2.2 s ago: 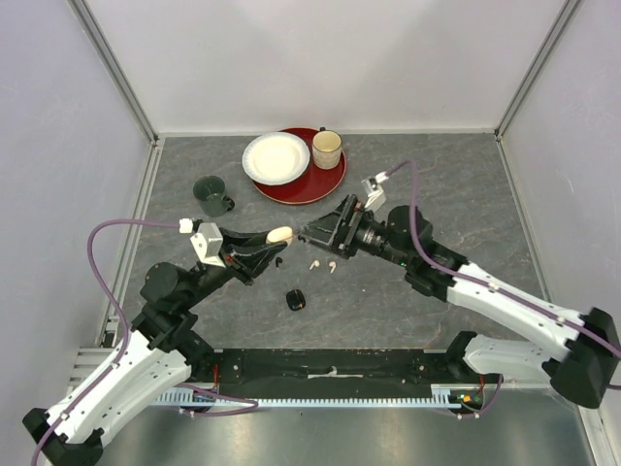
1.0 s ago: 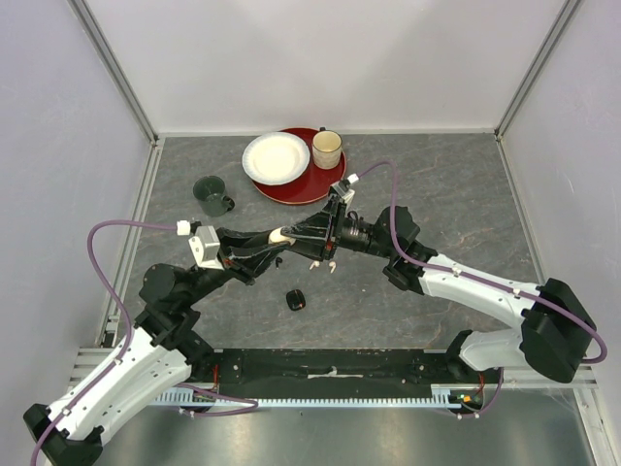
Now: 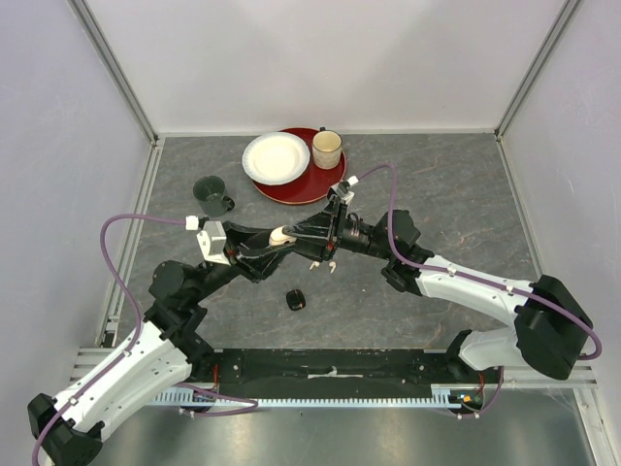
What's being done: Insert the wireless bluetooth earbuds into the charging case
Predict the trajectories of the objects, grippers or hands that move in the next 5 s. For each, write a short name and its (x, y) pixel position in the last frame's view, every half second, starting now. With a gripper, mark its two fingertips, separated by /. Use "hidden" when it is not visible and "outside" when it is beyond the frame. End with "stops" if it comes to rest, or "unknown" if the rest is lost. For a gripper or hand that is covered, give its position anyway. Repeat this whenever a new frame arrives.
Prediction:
cream charging case: (282, 236) (282, 236) (282, 236) (282, 236) (282, 236) (282, 236) (282, 236) (276, 241) (262, 253) (266, 254) (269, 255)
robot's left gripper: (290, 230)/(296, 243) (291, 231)/(296, 240) (292, 230)/(298, 241) (293, 232)/(298, 241) (294, 232)/(299, 242) (294, 232)/(299, 243) (295, 234)/(299, 241) (288, 238)/(292, 246) (274, 247)/(278, 255) (275, 247)/(279, 255) (284, 252)/(288, 261)
robot's right gripper: (283, 233)/(281, 243) (283, 234)/(281, 244) (283, 234)/(281, 244) (283, 234)/(281, 244) (284, 232)/(281, 242) (284, 233)/(281, 243) (284, 233)/(282, 244) (283, 228)/(288, 240) (291, 237)/(307, 230) (282, 261)/(299, 246) (277, 258)/(295, 244)

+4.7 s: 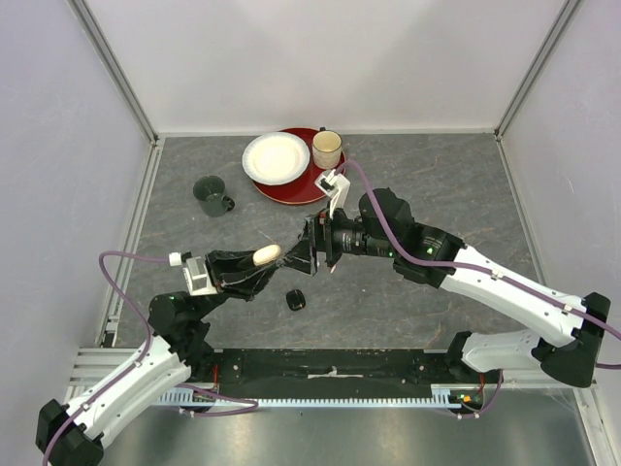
robot's left gripper: (280, 249)/(284, 258) (284, 252)/(288, 260) (286, 257)/(289, 266) (283, 259)/(286, 268) (280, 260)/(283, 269) stops
robot's right gripper: (279, 261)/(296, 246) (276, 258)/(295, 244) (273, 250)/(293, 237) (270, 245)/(289, 232) (316, 192)/(340, 193) (331, 243)/(345, 245) (334, 259)/(345, 260) (328, 261)/(339, 262) (330, 261)/(340, 262) (330, 263)/(336, 263) (329, 267)/(335, 266)

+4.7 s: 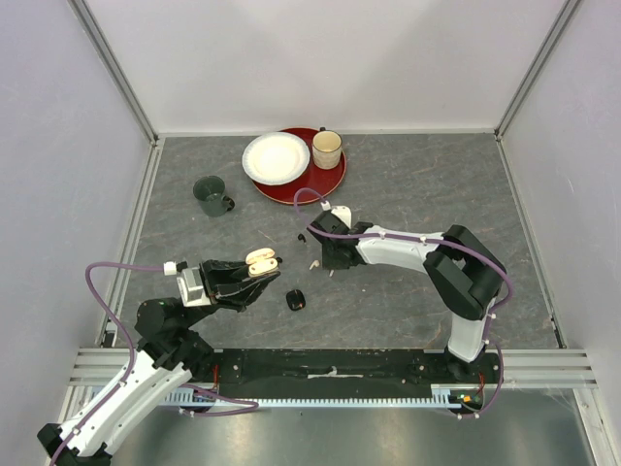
cream charging case: (261, 262) (264, 261) (263, 261) (261, 260) (260, 260) (260, 259) (264, 255) (268, 253) stops
cream earbud: (332, 272) (332, 272) (333, 273) (333, 273) (333, 274) hidden hidden (320, 218) (307, 229) (292, 239) (278, 250)
robot's right gripper: (329, 265)/(335, 265) (328, 269)/(338, 266) (325, 267)/(336, 267) (329, 267)/(336, 267) (331, 268)/(336, 268) (331, 254)/(335, 254) (333, 227)/(338, 227) (319, 218)/(324, 216) (287, 240)/(292, 236) (279, 247)/(283, 243) (278, 245)/(283, 242)

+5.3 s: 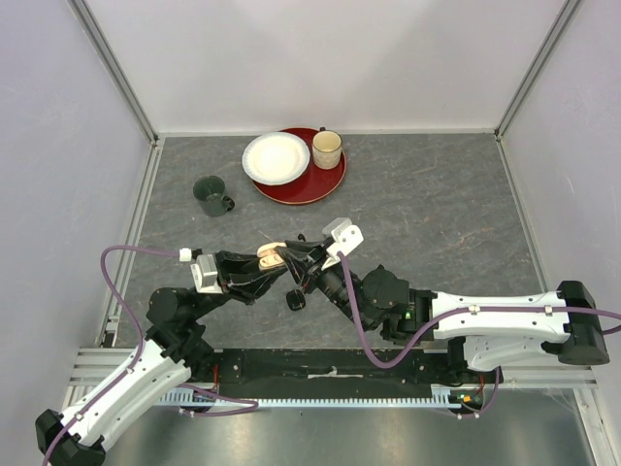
cream charging case: (272, 255) (271, 255) (270, 255) (270, 255) (269, 253) (267, 252) (266, 252) (261, 254) (258, 256) stops
cream earbud: (277, 252) (276, 252) (275, 254) (275, 254) (274, 255) (273, 255) (272, 254) (268, 257) (264, 258) stops
robot's left gripper: (285, 256)/(288, 265) (284, 257)/(288, 265) (284, 257)/(288, 265) (283, 255)/(287, 263) (282, 253)/(286, 261) (281, 252)/(285, 260) (278, 251)/(282, 259) (275, 252)/(279, 260) (270, 255)/(274, 263) stops
robot's right gripper: (278, 245)/(283, 242) (278, 246)/(282, 243) (275, 248)/(280, 245) (276, 250)/(281, 246) (275, 251)/(280, 247) (266, 260)/(283, 245) (297, 227)/(332, 213) (330, 203)/(362, 212) (313, 239)/(339, 253) (313, 257)/(329, 269) (313, 259)/(325, 269)

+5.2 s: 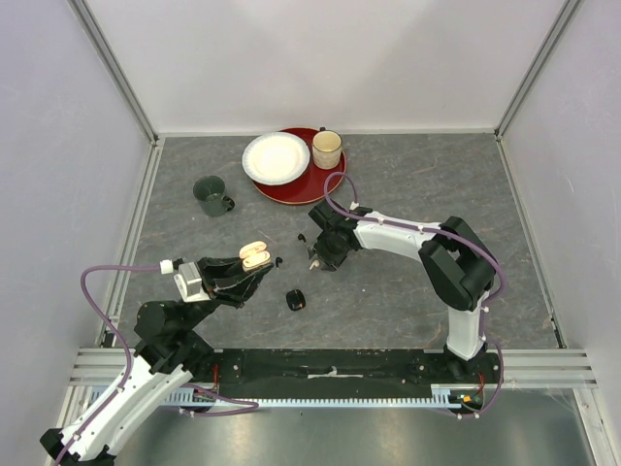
cream earbud: (314, 264) (314, 264) (314, 264) (314, 264) (326, 268) (339, 274) stops
robot's right gripper: (314, 257)/(324, 267) (317, 258)/(326, 266) (315, 259)/(322, 265) (318, 261)/(321, 263) (330, 263)/(333, 264) (339, 268)/(344, 268) stops

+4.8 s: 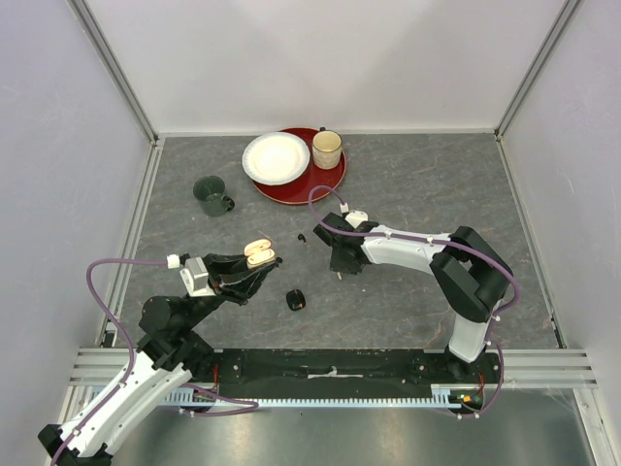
cream earbud: (339, 275) (340, 273) (340, 247) (327, 227) (307, 226) (288, 237) (270, 248) (263, 253) stops
robot's left gripper: (271, 252)/(276, 259) (272, 252)/(276, 259) (273, 251)/(278, 258) (276, 247)/(281, 255) (279, 246)/(283, 253) (281, 248)/(286, 256) stops
robot's right gripper: (340, 268)/(346, 269) (341, 267)/(346, 268) (344, 241)/(348, 242) (332, 213)/(335, 214) (302, 228)/(305, 225) (280, 241)/(283, 238) (270, 244)/(273, 241) (264, 247)/(267, 244) stops

